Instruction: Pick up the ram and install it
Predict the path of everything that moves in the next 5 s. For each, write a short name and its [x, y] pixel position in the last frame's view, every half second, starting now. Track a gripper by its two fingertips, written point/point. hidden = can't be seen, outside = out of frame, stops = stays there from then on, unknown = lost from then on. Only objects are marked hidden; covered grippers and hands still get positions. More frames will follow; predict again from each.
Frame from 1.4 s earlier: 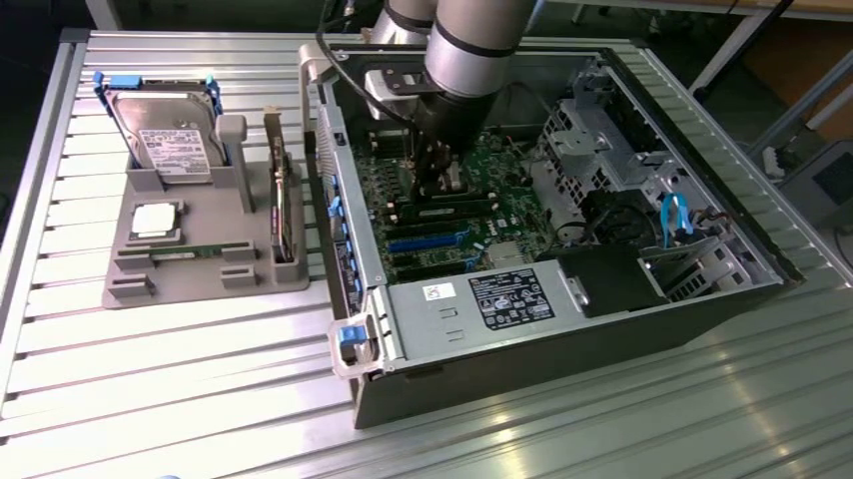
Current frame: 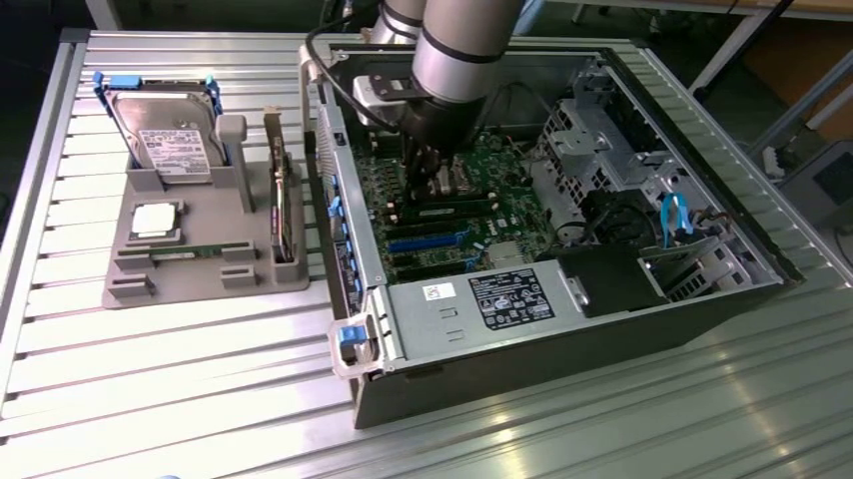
black robot gripper: [404, 201]/[411, 201] [410, 200]/[417, 200] [417, 200]/[424, 200] [427, 199]/[434, 199] [452, 196]/[458, 196] [478, 190]/[485, 190] [498, 184]/[504, 184] [514, 177]/[521, 177] [521, 168]/[528, 168] stops

